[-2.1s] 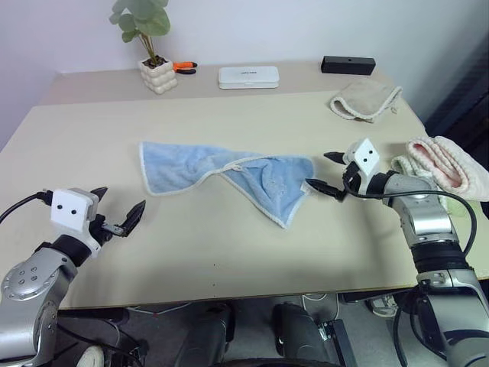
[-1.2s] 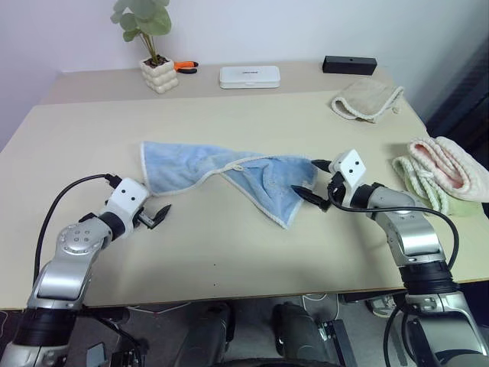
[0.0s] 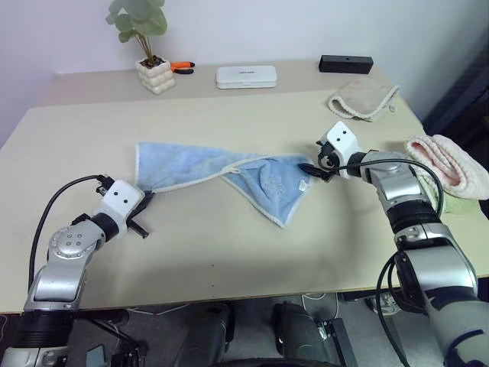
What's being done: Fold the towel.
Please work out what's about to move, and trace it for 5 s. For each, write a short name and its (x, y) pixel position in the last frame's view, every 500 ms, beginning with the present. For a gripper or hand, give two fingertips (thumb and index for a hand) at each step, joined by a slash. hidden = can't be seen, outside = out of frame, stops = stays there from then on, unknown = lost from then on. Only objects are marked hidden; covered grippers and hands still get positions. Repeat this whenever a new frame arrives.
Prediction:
light blue towel: (229, 177) (229, 177) (226, 180) (221, 186) (220, 191) (218, 184) (218, 183) (220, 183) (216, 183) stops
left gripper: (151, 191)/(154, 193) (150, 191)/(153, 194) (139, 201)/(142, 204) (123, 221)/(126, 224) (116, 220)/(119, 223) (124, 173)/(131, 177) (108, 169)/(134, 182) (117, 164)/(150, 183) (210, 196)/(230, 228) (205, 203)/(226, 234) (204, 204)/(226, 234)
right gripper: (316, 142)/(298, 164) (306, 154)/(302, 160) (313, 165)/(311, 170) (323, 182)/(321, 188) (323, 181)/(321, 187) (305, 152)/(302, 159) (315, 144)/(303, 163) (334, 158)/(315, 174) (301, 189)/(299, 191) (306, 180)/(308, 186) (306, 185)/(309, 191)
human hand: outside outside outside outside outside outside (474, 141)/(472, 147) (446, 120)/(441, 127) (446, 127)/(438, 132) outside outside

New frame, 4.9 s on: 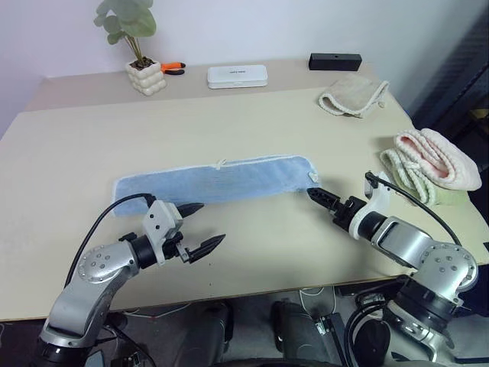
light blue towel: (215, 183) (213, 184) (219, 183) (239, 185) (240, 185) (238, 185) (274, 180) (246, 186) stops
left gripper: (204, 205)/(225, 235) (205, 201)/(226, 230) (202, 202)/(225, 230) (211, 193)/(233, 223) (213, 193)/(236, 223) (213, 192)/(236, 222) (214, 188)/(237, 218) (206, 198)/(228, 226) (202, 192)/(227, 219) (184, 200)/(214, 217) (175, 221)/(195, 212)
right gripper: (307, 190)/(310, 195) (300, 168)/(303, 174) (316, 180)/(319, 184) (329, 177)/(331, 182) (326, 175)/(337, 187) (329, 177)/(331, 182) (365, 144)/(368, 150) (261, 184)/(260, 187) (280, 155)/(272, 166) (268, 180)/(266, 183) (263, 143)/(251, 178)
human hand: outside (457, 130)/(452, 138) (429, 112)/(424, 120) (414, 114)/(410, 121) (416, 114)/(411, 122) (414, 112)/(409, 119) (417, 107)/(410, 114) (426, 109)/(419, 119) (420, 113)/(411, 117) (420, 112)/(410, 115) (430, 112)/(423, 117)

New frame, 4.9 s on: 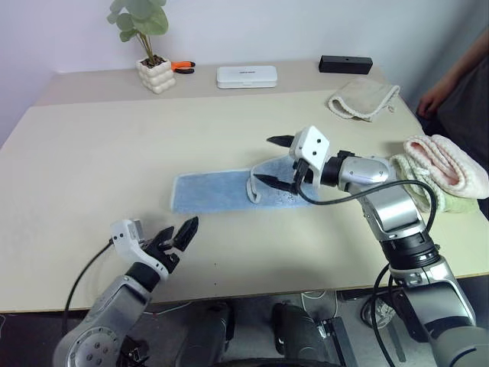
light blue towel: (248, 187) (248, 187) (186, 188) (197, 191) (201, 192) (201, 193) (200, 194) (200, 192) (208, 179) (320, 157) (353, 160)
left gripper: (173, 226)/(197, 216) (180, 201)/(185, 196) (105, 174)/(109, 171) (182, 190)/(189, 191) (184, 179)/(194, 182) (171, 183)/(179, 185) (169, 198)/(176, 201) (165, 200)/(172, 204) (167, 200)/(174, 204) (189, 192)/(196, 196) (203, 190)/(209, 193)
right gripper: (267, 139)/(253, 174) (251, 156)/(241, 193) (258, 164)/(248, 201) (262, 164)/(251, 200) (256, 167)/(249, 187) (233, 182)/(229, 188) (235, 185)/(223, 192) (240, 183)/(222, 189) (232, 174)/(225, 172) (331, 164)/(328, 160) (369, 163)/(373, 175)
human hand: (429, 112)/(423, 118) (430, 109)/(424, 114) (424, 112)/(419, 118) (432, 101)/(427, 106) outside outside outside outside outside outside outside

